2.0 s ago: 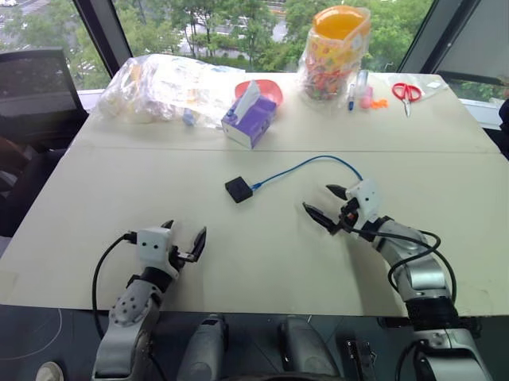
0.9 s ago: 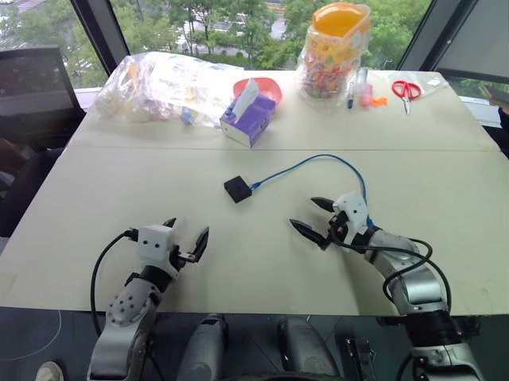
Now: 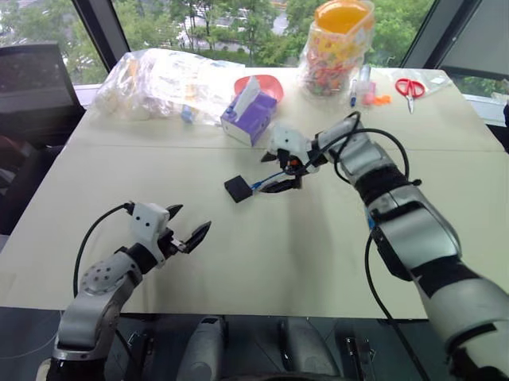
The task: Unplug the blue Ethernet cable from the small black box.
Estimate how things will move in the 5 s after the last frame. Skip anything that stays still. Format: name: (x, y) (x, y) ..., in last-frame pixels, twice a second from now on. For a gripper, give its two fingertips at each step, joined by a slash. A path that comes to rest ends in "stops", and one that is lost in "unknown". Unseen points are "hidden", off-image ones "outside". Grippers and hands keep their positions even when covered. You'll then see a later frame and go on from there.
small black box: (238, 189) (233, 188) (232, 181) (231, 172) (234, 172) (232, 190) (231, 208) (234, 216) (240, 212) (228, 215) (210, 194)
blue Ethernet cable: (327, 177) (322, 175) (324, 181) (325, 188) (328, 196) (340, 219) (343, 237) (344, 239) (340, 248) (334, 240) (293, 183)
left gripper: (183, 205)/(212, 221) (173, 215)/(204, 229) (173, 196)/(204, 215) (175, 172)/(205, 198) (182, 155)/(210, 188) (208, 172)/(220, 217) (224, 176)/(233, 227) (234, 189)/(239, 225) (239, 204)/(240, 220) (227, 205)/(230, 221) (209, 184)/(212, 198)
right gripper: (261, 161)/(259, 190) (254, 175)/(251, 196) (257, 175)/(254, 189) (261, 172)/(259, 181) (268, 177)/(266, 181) (274, 190)/(272, 195) (278, 207)/(277, 212) (280, 217)/(279, 222) (282, 213)/(282, 220) (269, 185)/(275, 199) (255, 146)/(262, 172)

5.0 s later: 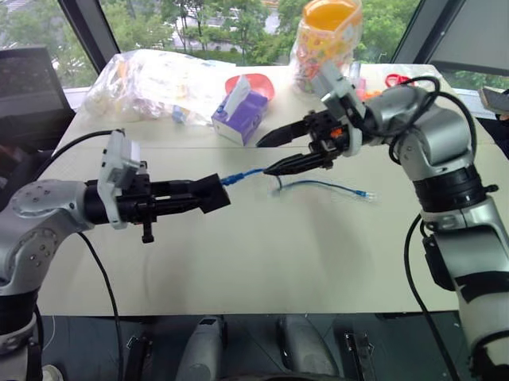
small black box: (210, 194) (213, 188) (214, 185) (216, 189) (221, 200) (220, 197) (220, 193) (221, 192) (222, 191) (223, 187) (224, 183)
blue Ethernet cable: (293, 183) (295, 185) (294, 184) (298, 189) (305, 196) (303, 197) (303, 196) (303, 195) (304, 195) (305, 194) (306, 191)
left gripper: (209, 184)/(212, 198) (211, 178)/(214, 194) (212, 176)/(214, 191) (214, 180)/(216, 196) (220, 190)/(221, 207) (219, 187)/(220, 204) (219, 183)/(220, 201) (220, 182)/(221, 199) (220, 181)/(222, 198) (221, 178)/(223, 194) (221, 173)/(224, 190)
right gripper: (255, 146)/(262, 172) (234, 150)/(239, 178) (230, 158)/(233, 179) (237, 172)/(236, 182) (244, 182)/(243, 193) (250, 156)/(257, 182) (241, 160)/(251, 191) (232, 166)/(241, 194) (235, 173)/(236, 183) (239, 170)/(241, 185) (243, 166)/(246, 189)

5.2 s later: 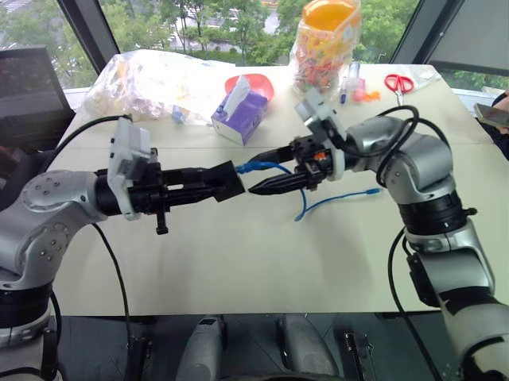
small black box: (224, 181) (223, 187) (223, 187) (223, 188) (218, 192) (211, 188) (219, 178) (238, 185) (250, 188) stops
blue Ethernet cable: (306, 190) (306, 195) (306, 195) (306, 195) (312, 191) (320, 184) (319, 187) (317, 190) (313, 192) (308, 193) (305, 193)
left gripper: (221, 171)/(224, 188) (220, 178)/(223, 194) (221, 178)/(223, 194) (221, 179)/(223, 195) (216, 183)/(218, 199) (209, 179)/(212, 194) (218, 170)/(222, 184) (237, 179)/(242, 189) (247, 185)/(254, 194) (246, 186)/(254, 196) (242, 189)/(254, 206)
right gripper: (244, 164)/(248, 190) (241, 163)/(245, 186) (241, 167)/(243, 182) (241, 171)/(241, 181) (250, 161)/(249, 171) (267, 144)/(266, 151) (282, 147)/(278, 152) (309, 135)/(293, 140) (324, 125)/(301, 131) (319, 118)/(297, 124) (317, 113)/(294, 118)

